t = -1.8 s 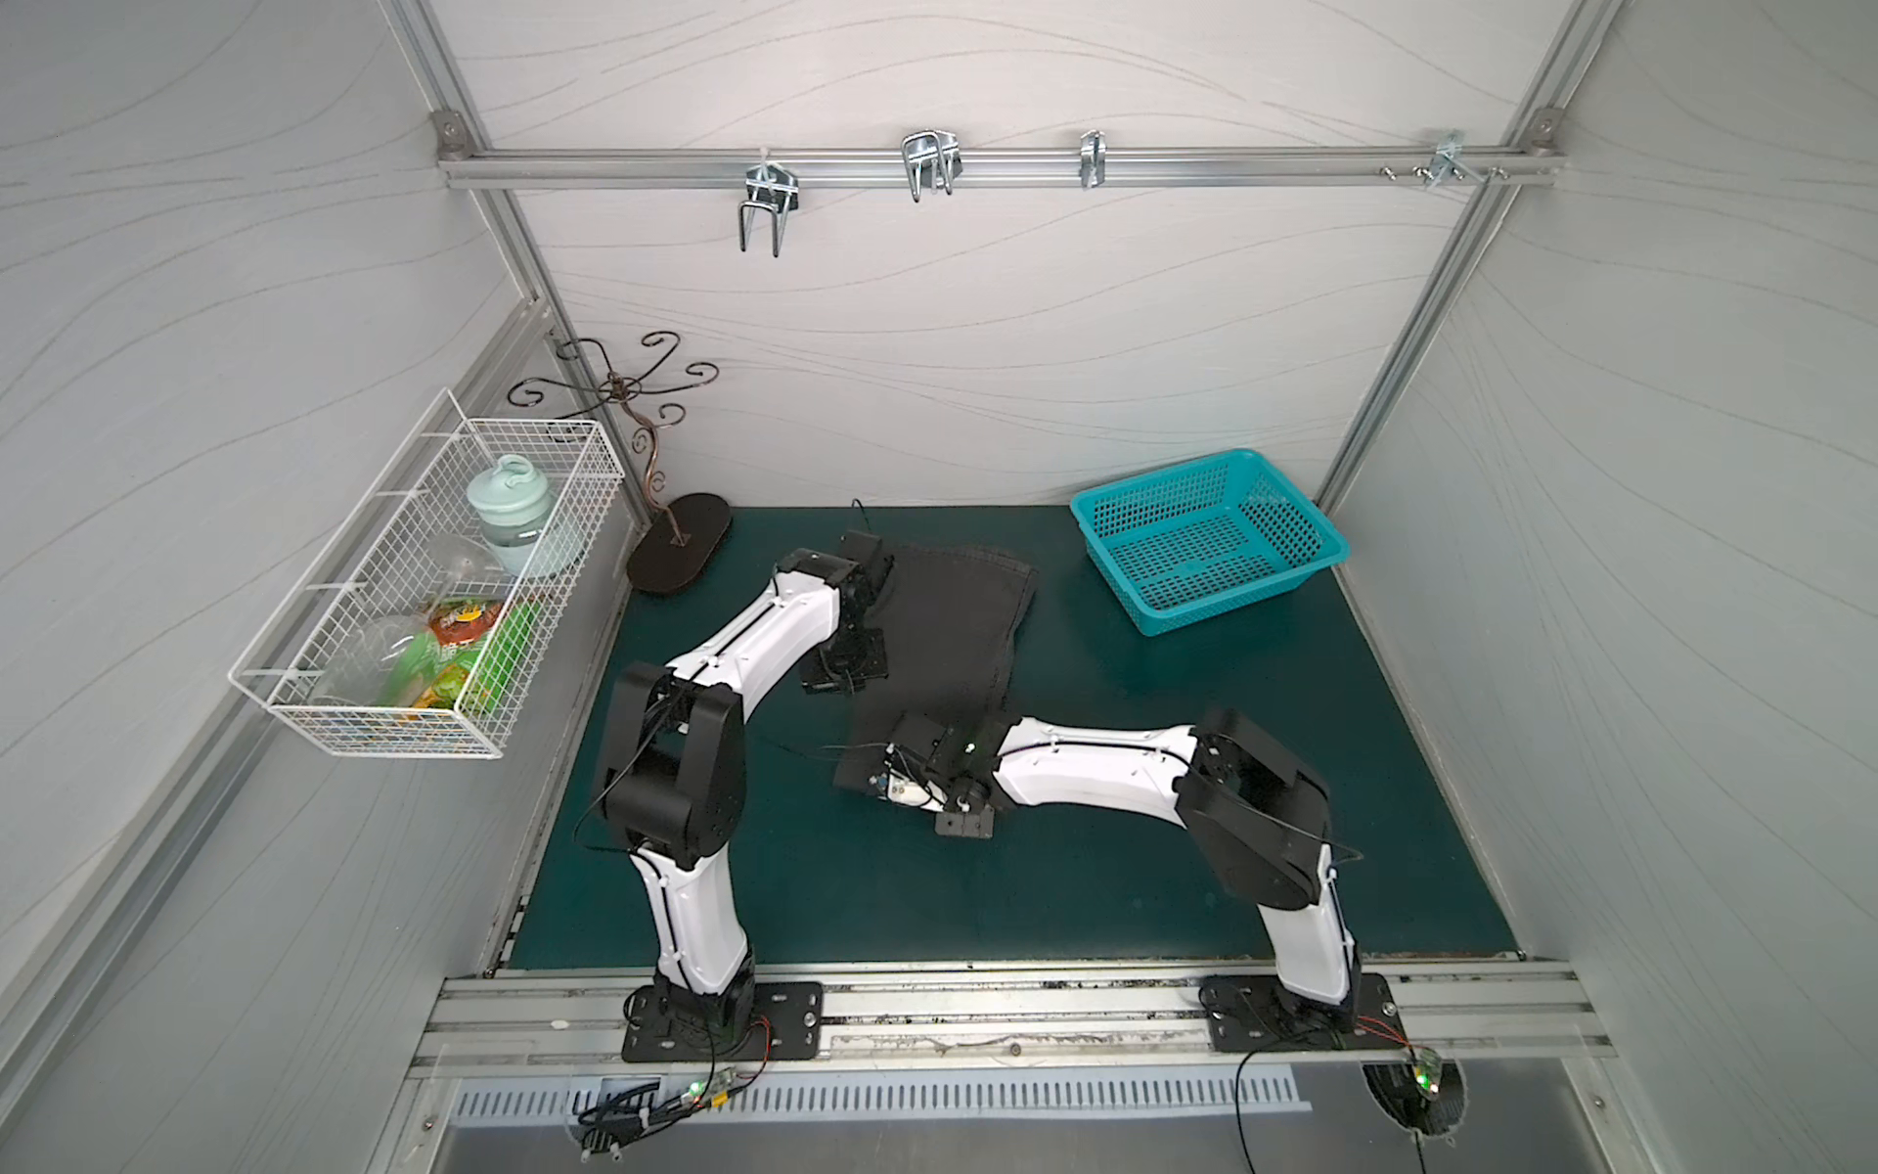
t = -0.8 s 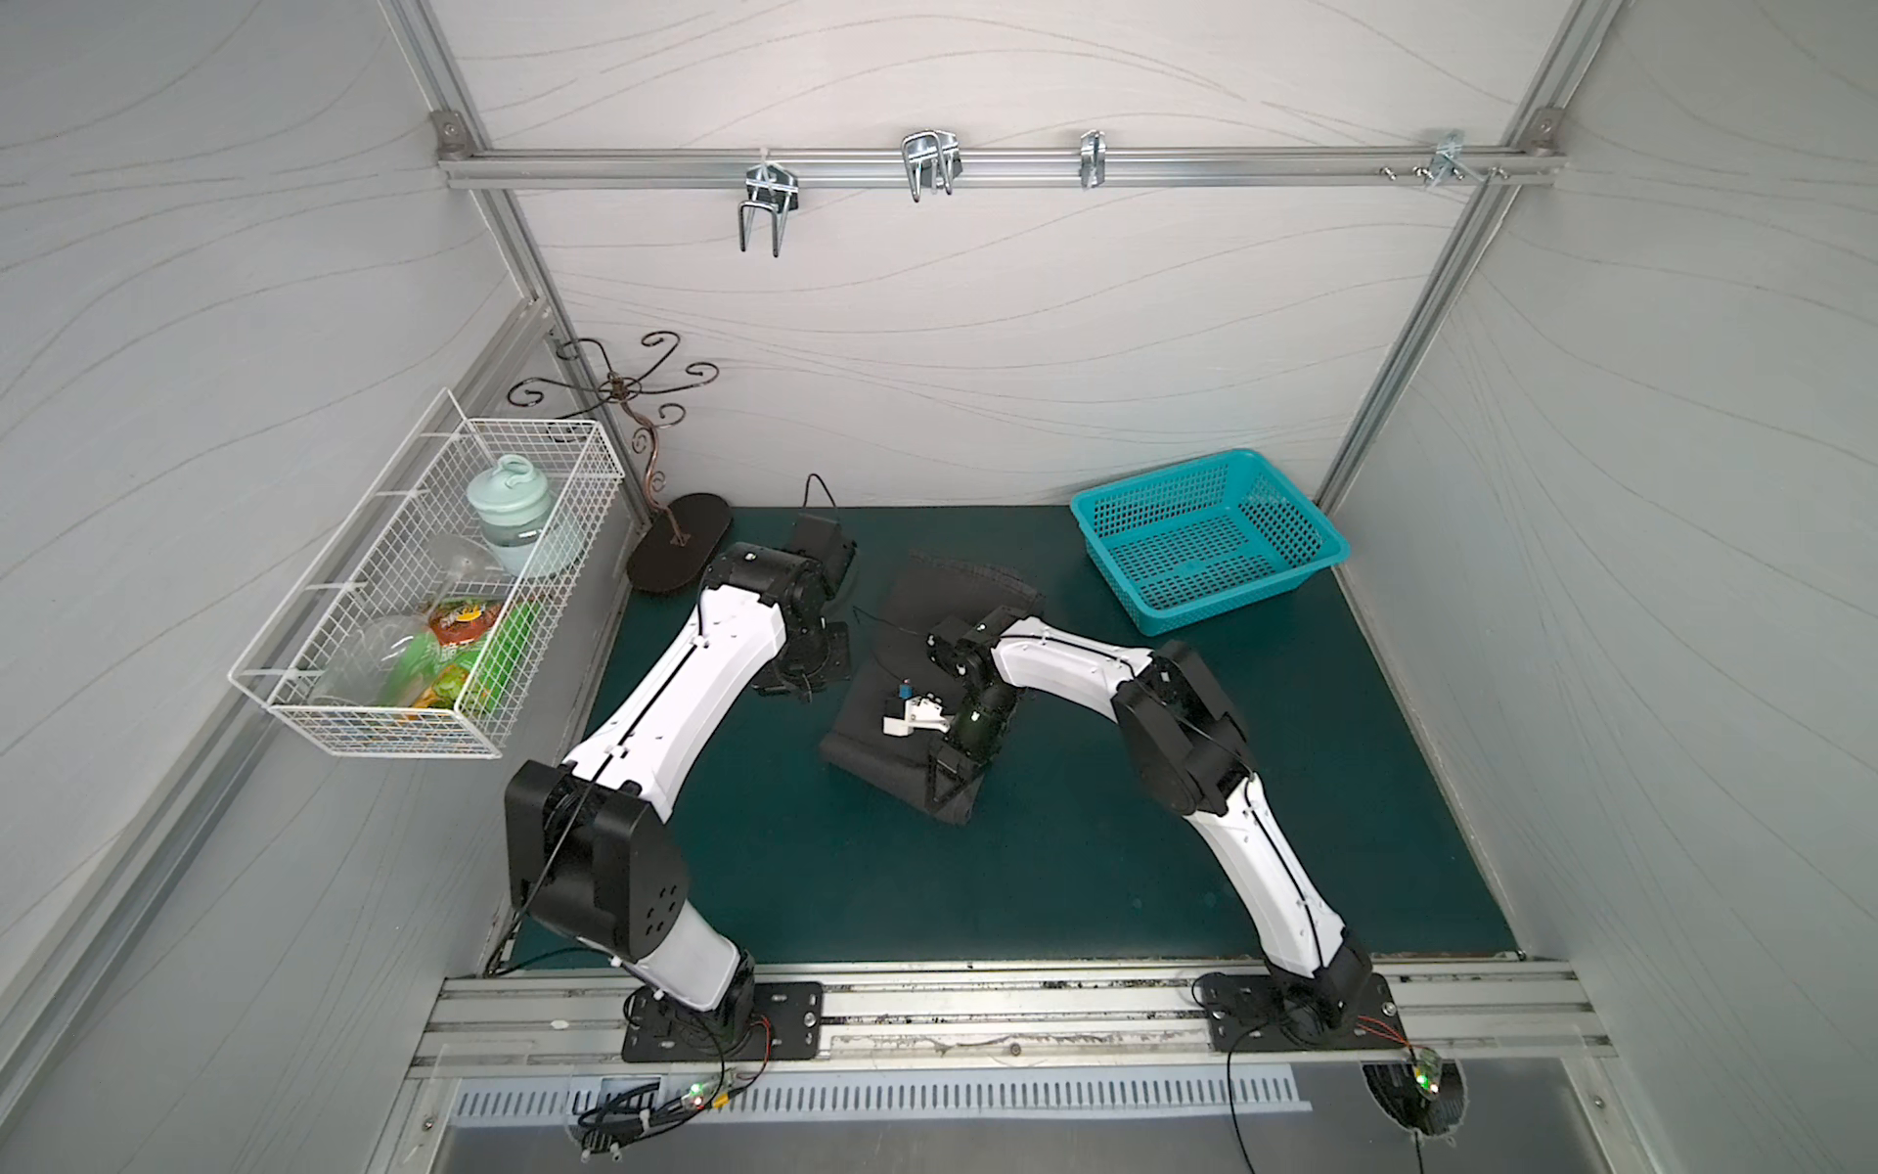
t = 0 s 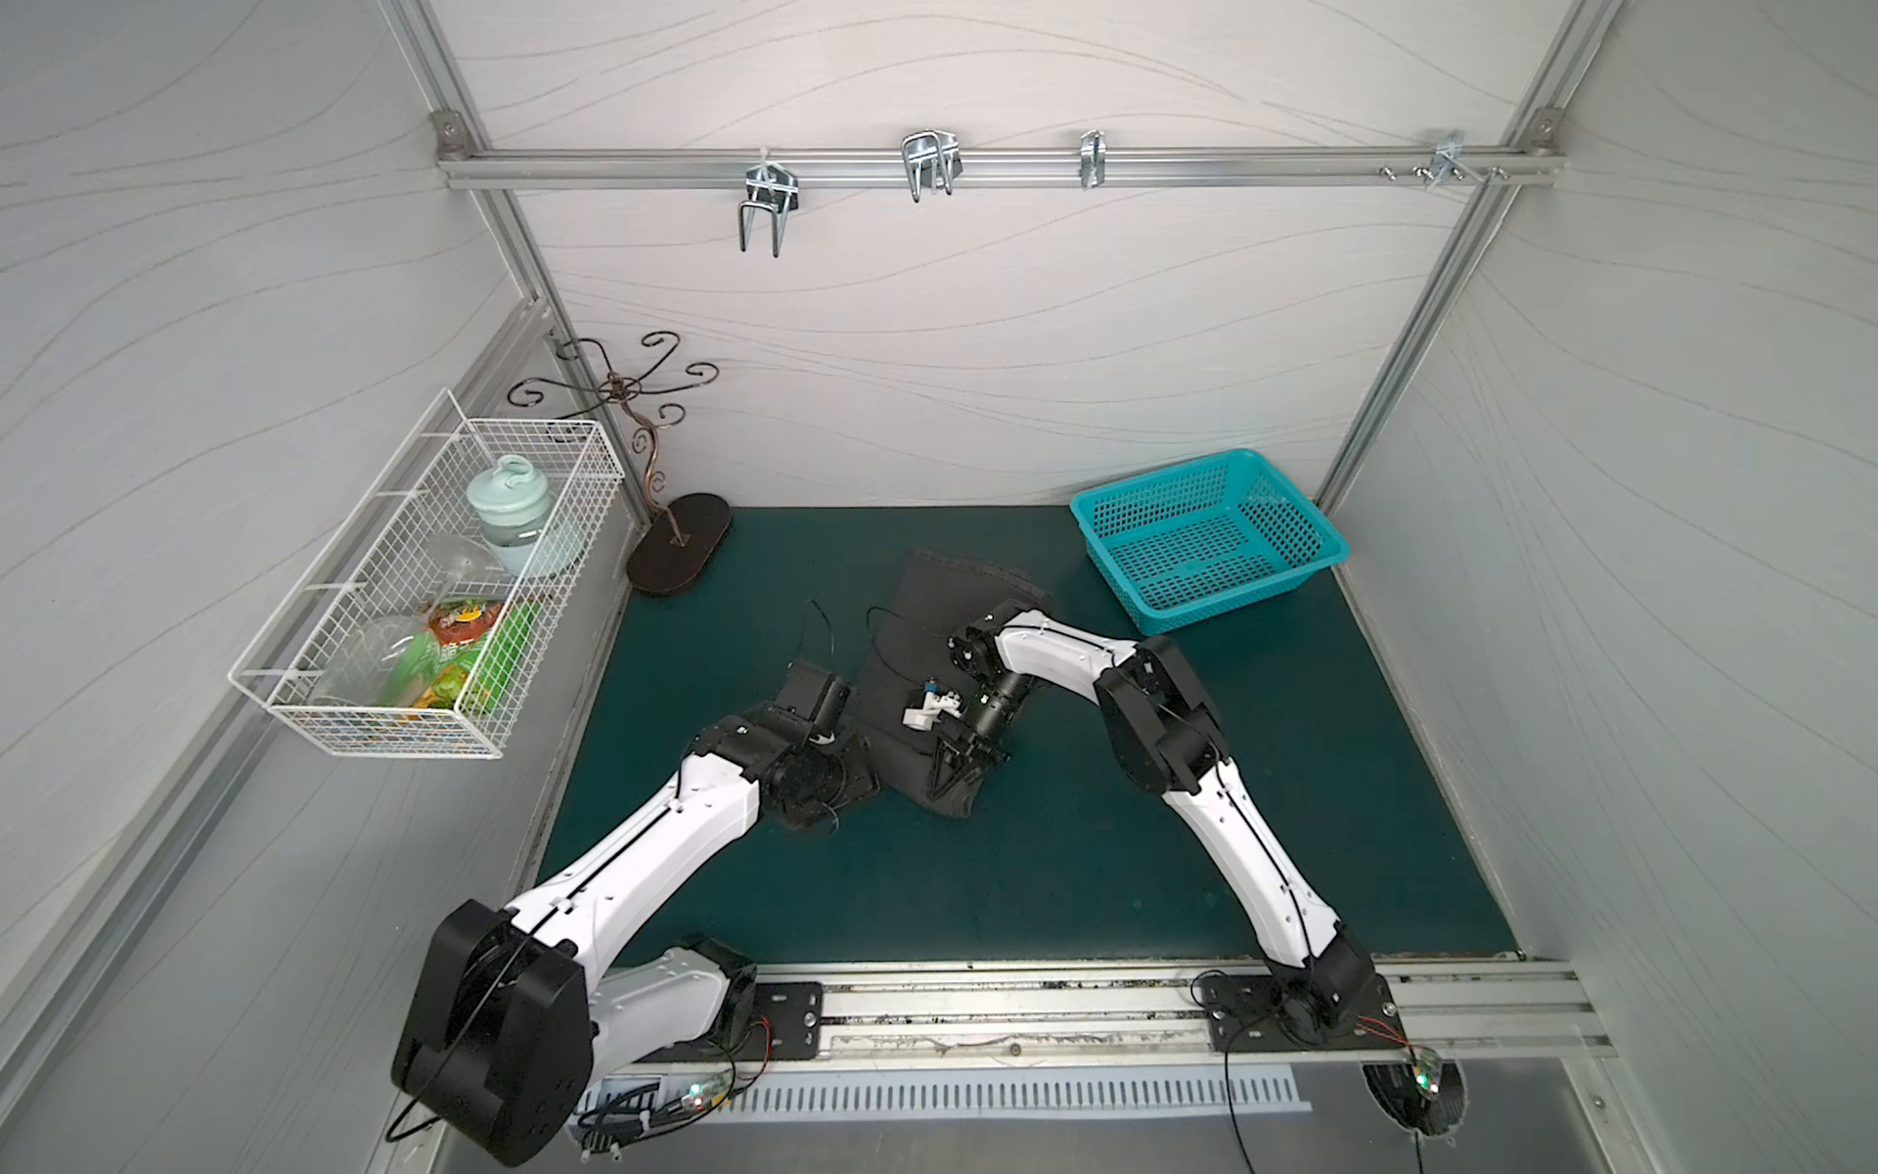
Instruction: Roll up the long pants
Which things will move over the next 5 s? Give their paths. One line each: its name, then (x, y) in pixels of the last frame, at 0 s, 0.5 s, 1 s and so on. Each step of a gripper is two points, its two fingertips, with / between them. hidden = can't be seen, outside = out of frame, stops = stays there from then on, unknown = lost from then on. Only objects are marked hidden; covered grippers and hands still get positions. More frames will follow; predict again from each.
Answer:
dark gray long pants: (945, 678) (959, 667) (972, 662) (985, 654) (1000, 644) (1010, 640) (1012, 640) (1011, 640) stops
robot's left gripper: (839, 799)/(879, 779) (860, 794)/(894, 765) (895, 753)/(924, 727) (903, 733)/(930, 708) (916, 711)/(944, 688) (925, 691)/(952, 668) (918, 686)/(946, 665) (910, 683)/(938, 662) (897, 675)/(923, 658) stops
robot's right gripper: (934, 797)/(939, 799) (937, 782)/(941, 785) (944, 776)/(948, 779) (953, 764)/(957, 767) (960, 750)/(963, 754) stops

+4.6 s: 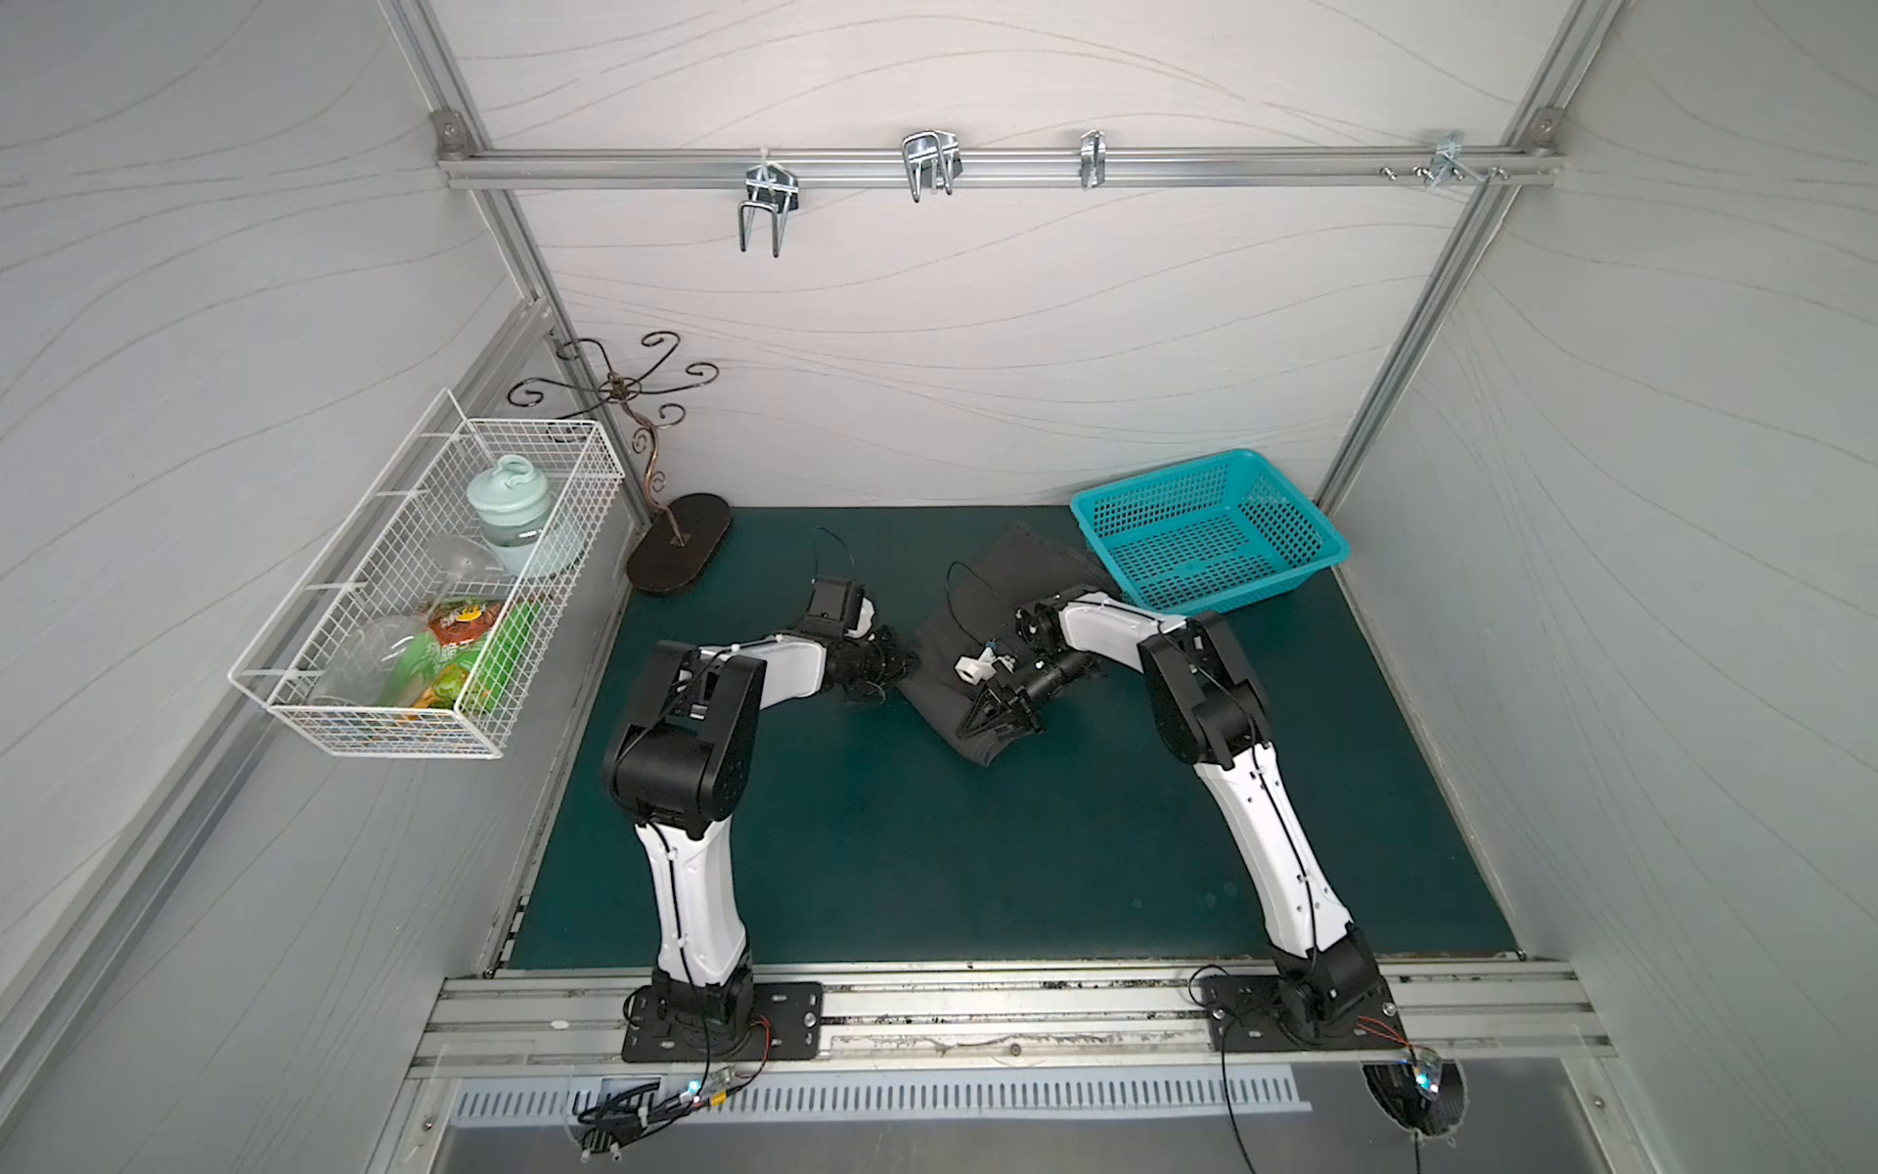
robot's left gripper: (900, 673)/(913, 663) (897, 676)/(908, 669) (874, 693)/(885, 687) (872, 692)/(885, 689) (873, 693)/(886, 689) (874, 694)/(887, 691) (874, 695)/(887, 691) (881, 699)/(894, 696) (883, 700)/(896, 696) (876, 704)/(906, 696) (861, 697)/(905, 686)
robot's right gripper: (961, 742)/(964, 746) (957, 745)/(961, 749) (971, 752)/(978, 755) (1012, 749)/(1025, 737) (957, 800)/(973, 758) (930, 801)/(944, 752) (922, 758)/(936, 717) (944, 735)/(949, 721) (951, 729)/(954, 720) stops

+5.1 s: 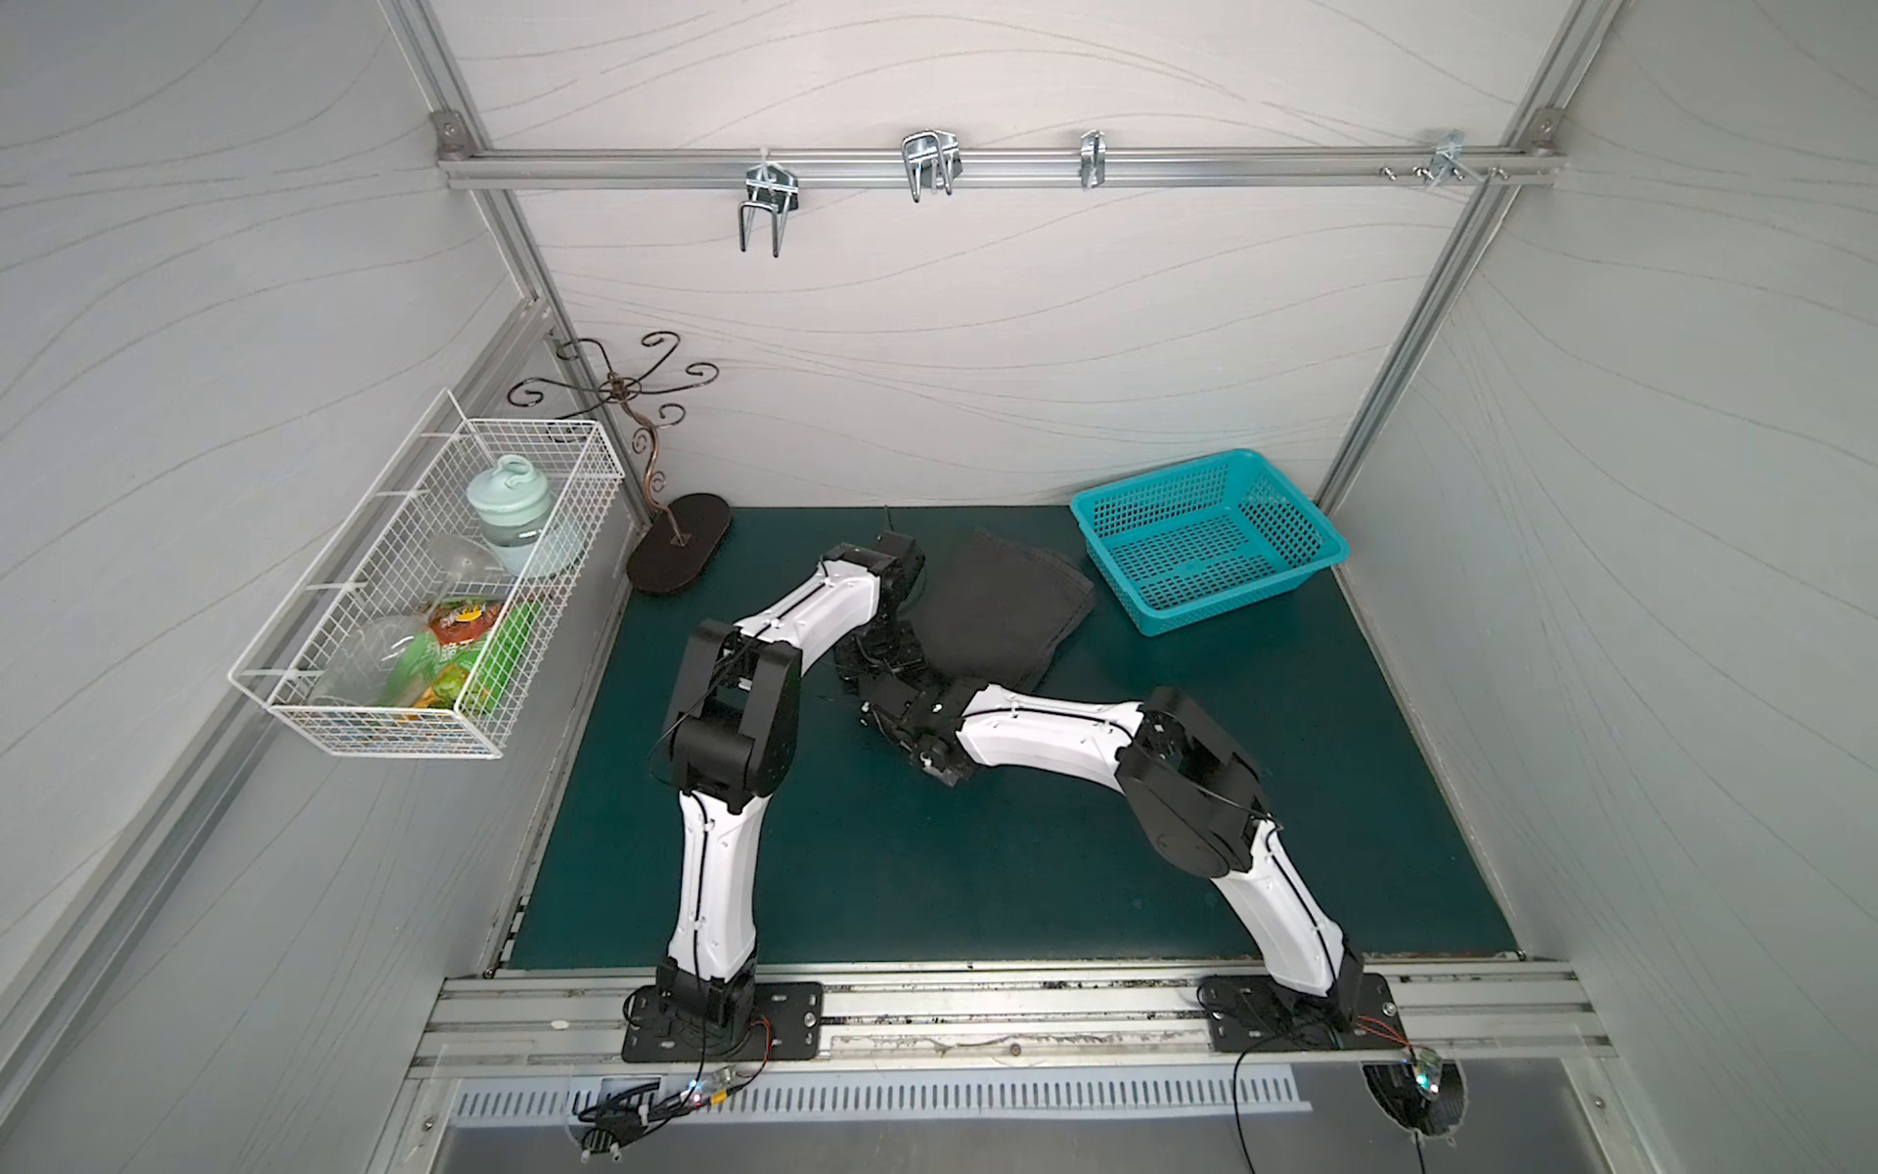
dark gray long pants: (989, 634) (989, 644) (965, 660) (952, 670) (957, 672) (960, 672) (963, 669) (968, 668) (974, 665) stops
robot's left gripper: (858, 690)/(904, 678) (809, 642)/(854, 623) (798, 679)/(844, 658) (798, 689)/(845, 668) (843, 760)/(900, 732) (849, 754)/(901, 713) (864, 724)/(910, 684) (884, 708)/(920, 674) (909, 683)/(920, 671) stops
robot's right gripper: (962, 737)/(969, 727) (962, 736)/(970, 727) (946, 746)/(953, 741) (945, 754)/(949, 757) (945, 755)/(950, 758) (947, 753)/(952, 757) (949, 752)/(954, 756) (949, 752)/(954, 756) (959, 745)/(964, 749) (962, 745)/(967, 747) (985, 733)/(1009, 717)

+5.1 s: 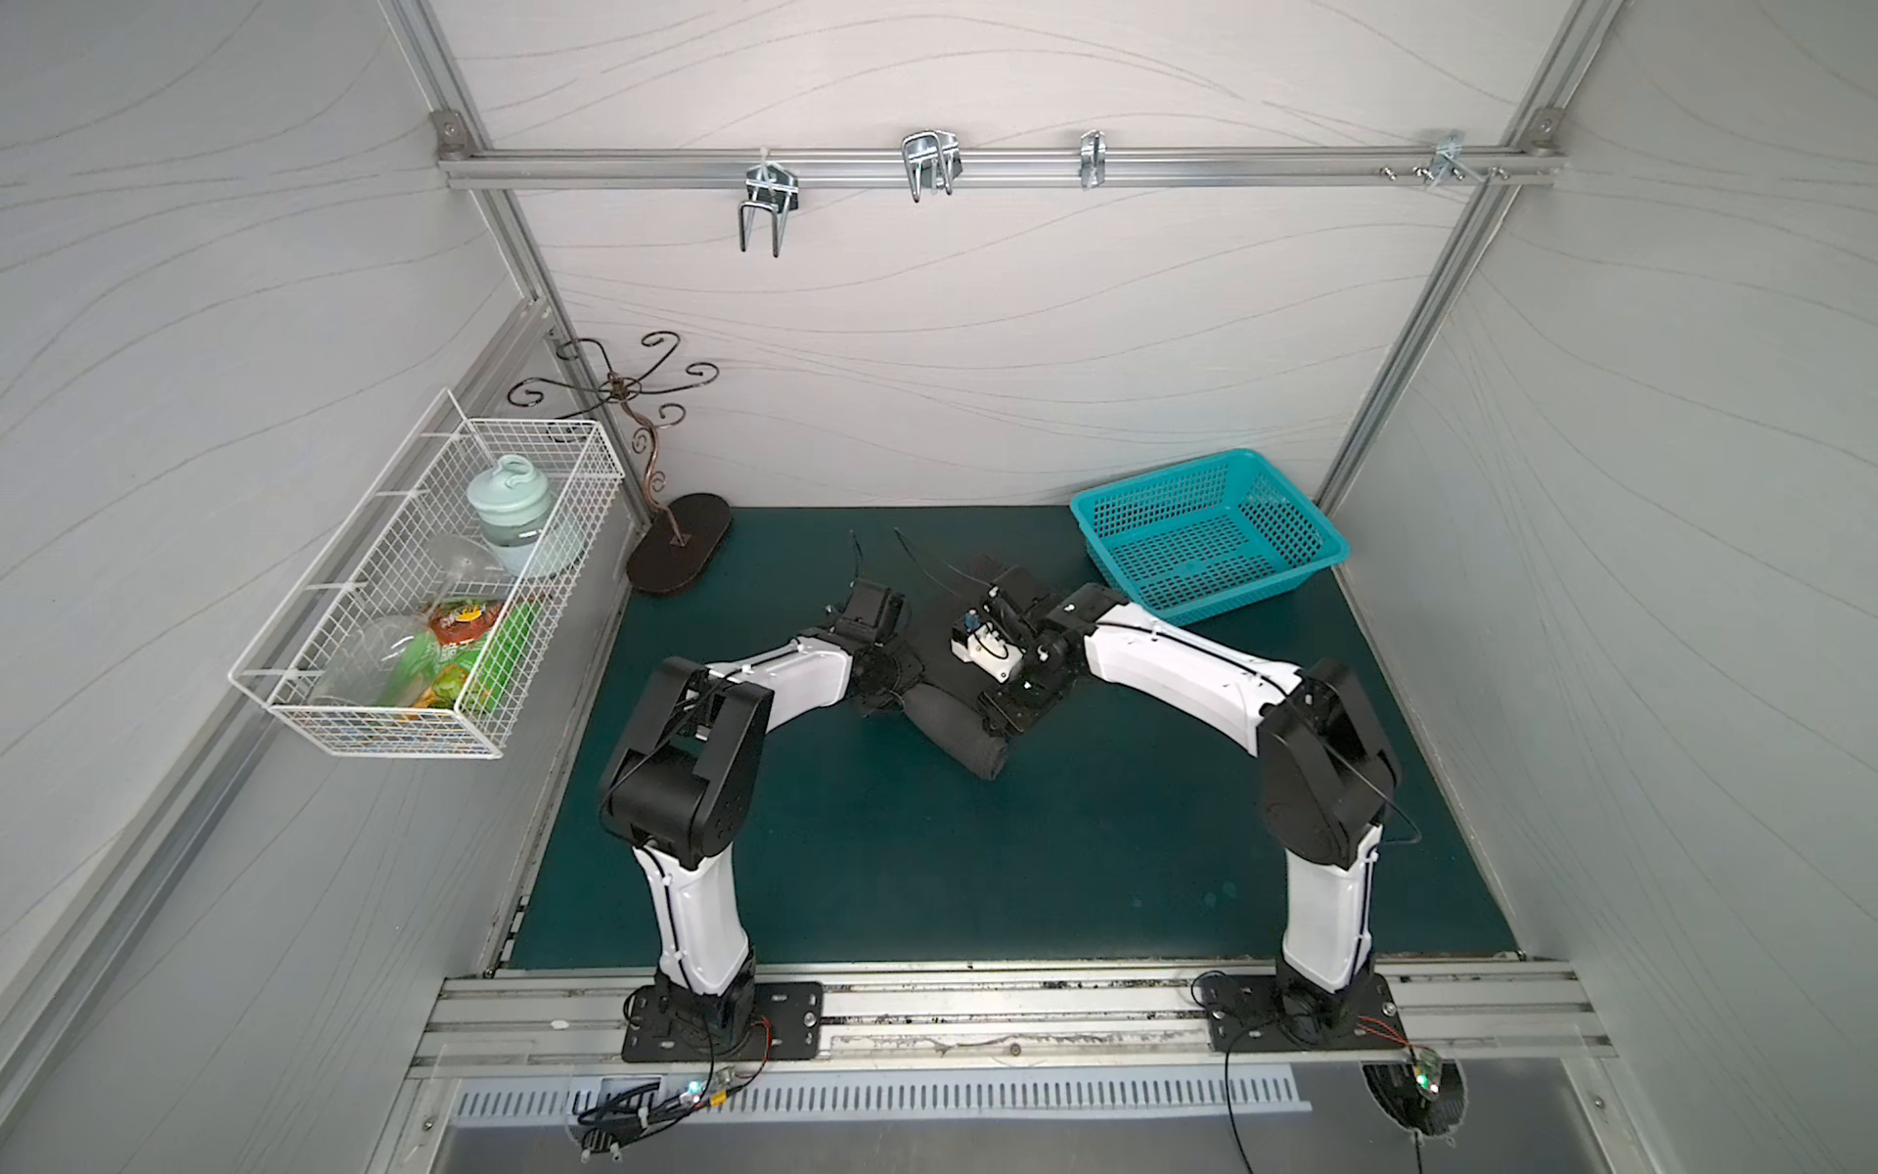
robot's left gripper: (894, 685)/(906, 675) (895, 685)/(908, 675) (895, 685)/(907, 675) (896, 684)/(908, 674) (896, 684)/(908, 675) (844, 678)/(876, 660) (790, 658)/(829, 641) (769, 665)/(809, 646) (768, 683)/(808, 664) (844, 751)/(878, 724) (866, 734)/(893, 704)
robot's right gripper: (987, 733)/(1011, 712) (953, 782)/(976, 737) (961, 757)/(981, 705) (967, 738)/(977, 709) (970, 731)/(976, 715) (951, 747)/(958, 731) (950, 744)/(958, 730) (930, 747)/(938, 741) (938, 753)/(943, 758) stops

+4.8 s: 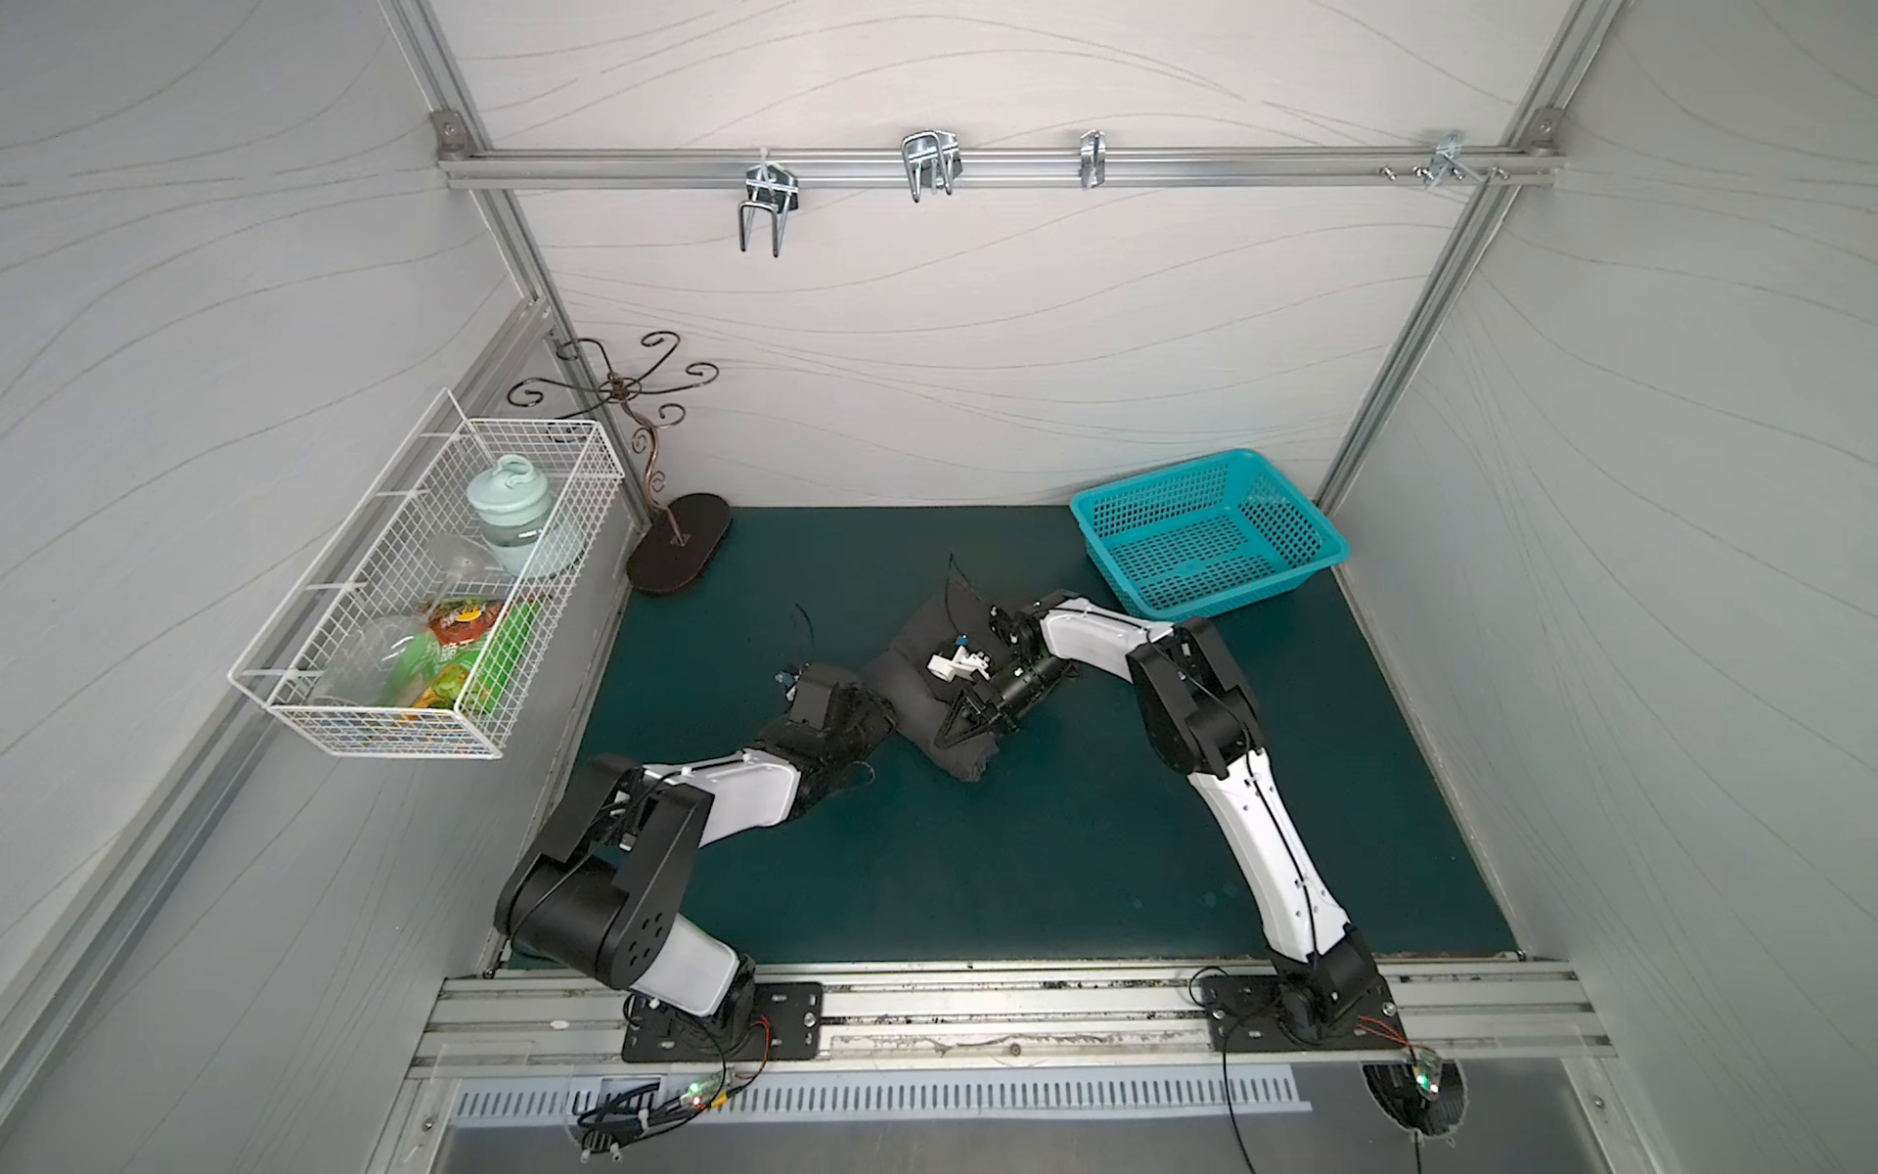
dark gray long pants: (962, 672) (965, 672) (968, 672) (986, 666) stops
robot's left gripper: (864, 735)/(893, 705) (873, 731)/(900, 703) (894, 716)/(922, 690) (914, 703)/(942, 676) (909, 713)/(939, 686) (918, 705)/(947, 677) (911, 721)/(942, 694) (925, 701)/(956, 674) (937, 687)/(943, 682) (932, 688)/(941, 681) (921, 696)/(931, 688)
robot's right gripper: (941, 753)/(947, 758) (941, 753)/(947, 758) (942, 753)/(949, 758) (953, 745)/(960, 751) (953, 745)/(960, 751) (956, 744)/(963, 750) (958, 746)/(965, 752) (959, 743)/(967, 749) (962, 740)/(969, 745) (962, 739)/(969, 743) (963, 745)/(985, 739)

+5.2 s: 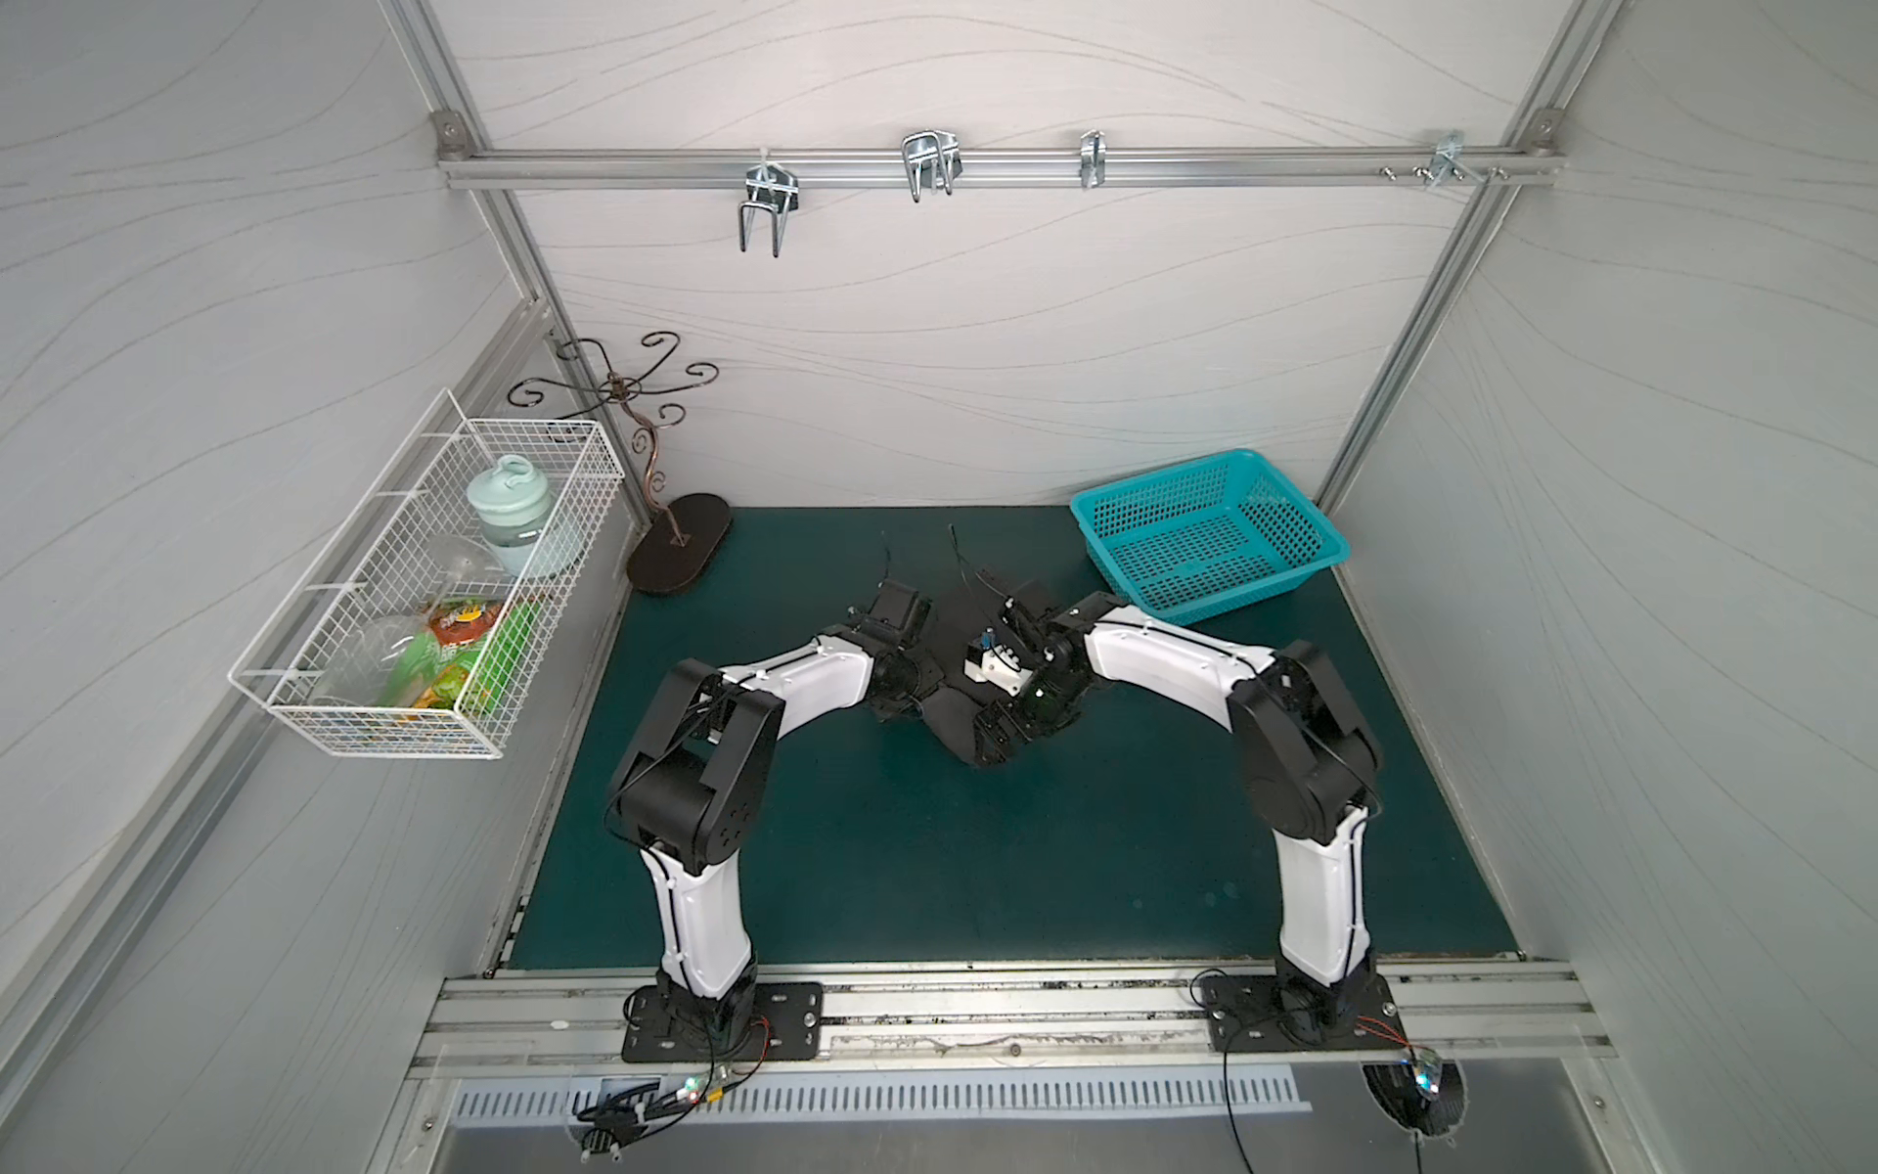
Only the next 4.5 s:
robot's left gripper: (911, 695)/(922, 687) (908, 691)/(918, 684) (910, 690)/(921, 682) (914, 692)/(924, 684) (914, 693)/(925, 685) (924, 684)/(934, 676) (938, 679)/(948, 671) (939, 679)/(949, 671) (903, 691)/(938, 671) (855, 669)/(906, 651)
robot's right gripper: (980, 763)/(1025, 736) (1017, 756)/(1067, 707) (976, 781)/(1010, 715) (951, 787)/(977, 724) (943, 751)/(965, 695) (954, 726)/(973, 687) (974, 716)/(984, 700) (978, 714)/(985, 703) (955, 723)/(962, 710) (922, 715)/(931, 702)

